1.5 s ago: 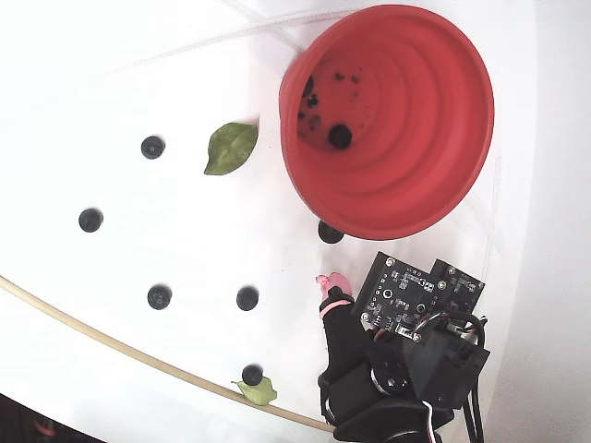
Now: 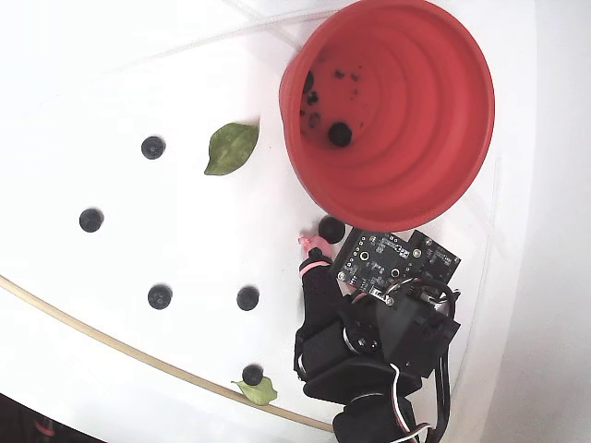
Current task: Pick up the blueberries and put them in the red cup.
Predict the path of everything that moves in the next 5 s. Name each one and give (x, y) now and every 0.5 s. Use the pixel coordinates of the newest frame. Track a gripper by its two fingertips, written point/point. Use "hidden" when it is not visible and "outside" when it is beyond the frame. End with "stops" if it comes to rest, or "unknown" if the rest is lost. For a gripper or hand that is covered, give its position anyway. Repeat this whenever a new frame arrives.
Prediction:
blueberry: (331, 230) (332, 228) (332, 227) (332, 226) hidden hidden (344, 234) (347, 253) (355, 269) (362, 286) (369, 302)
gripper with pink fingertips: (314, 240)/(353, 247) (312, 231)/(351, 239) (311, 222)/(349, 232) (310, 215)/(348, 225) (314, 213)/(347, 224) (319, 217)/(350, 229) (324, 226)/(354, 236) (326, 241)/(356, 252) (333, 258)/(364, 268) (340, 275)/(372, 285) (347, 293)/(380, 301)

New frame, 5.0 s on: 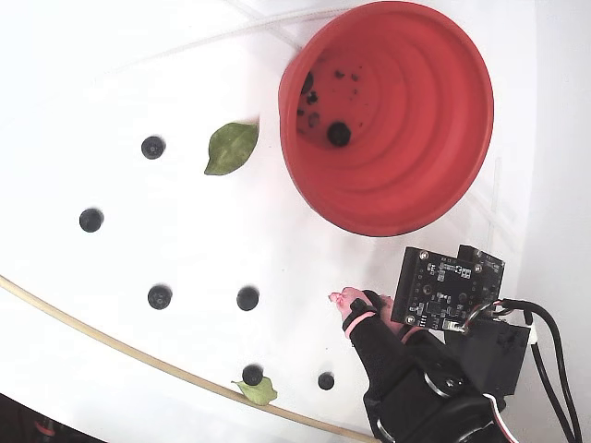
blueberry: (369, 302) (394, 297) (415, 284) (420, 254) (401, 160) (369, 86) (358, 122) stops
gripper with pink fingertips: (347, 293)/(380, 301) (371, 287)/(406, 295) (392, 274)/(428, 282) (396, 242)/(435, 252) (388, 207)/(429, 220) (388, 200)/(431, 214) (402, 224)/(444, 235) (381, 277)/(426, 278) (321, 341)/(374, 331) (280, 368)/(337, 353) (253, 370)/(309, 355)

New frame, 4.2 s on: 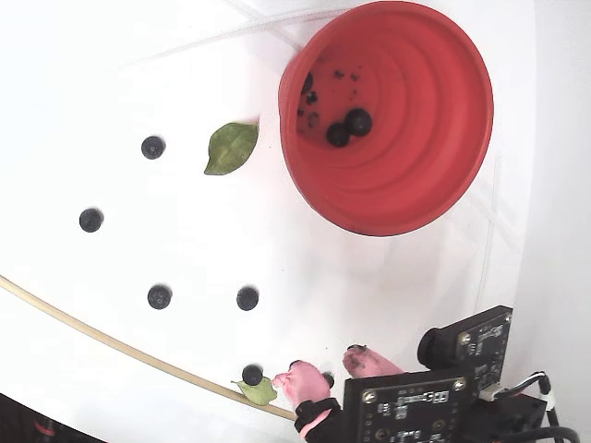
gripper with pink fingertips: (296, 366)/(354, 352) (270, 369)/(326, 354) (243, 371)/(298, 355) (232, 360)/(286, 344) (238, 334)/(289, 320) (238, 322)/(286, 309) (231, 320)/(276, 308) (229, 315)/(271, 304) (227, 311)/(266, 300) (223, 309)/(261, 298) (227, 305)/(262, 297)

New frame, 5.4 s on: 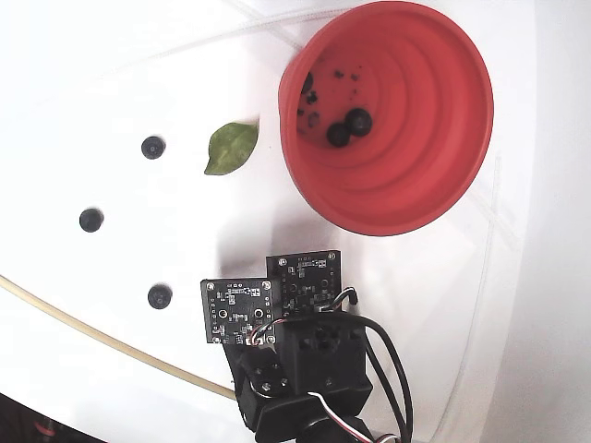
blueberry: hidden hidden hidden hidden hidden hidden (323, 295) (353, 267) (371, 251) (397, 224) (351, 150)
gripper with pink fingertips: (230, 304)/(262, 296) (233, 302)/(263, 296) (244, 298)/(276, 292) (256, 293)/(288, 287) (261, 307)/(295, 302) (266, 320)/(301, 317) (300, 294)/(336, 294) (329, 265)/(367, 268) (347, 247)/(384, 253) (374, 219)/(411, 228) (382, 216)/(421, 226)

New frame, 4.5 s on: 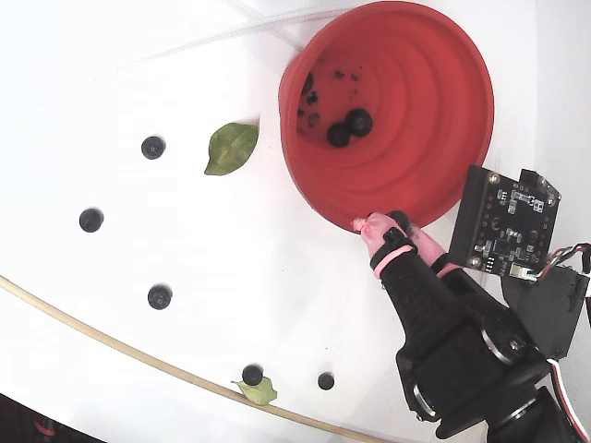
blueberry: (397, 224) (351, 150) (306, 75) stops
gripper with pink fingertips: (374, 219)/(411, 228) (382, 216)/(421, 226) (390, 213)/(430, 224) (325, 275)/(377, 269) (257, 327)/(314, 311) (210, 341)/(267, 323) (183, 330)/(239, 313) (168, 307)/(223, 292) (153, 284)/(206, 272) (143, 265)/(195, 253) (137, 247)/(187, 235)

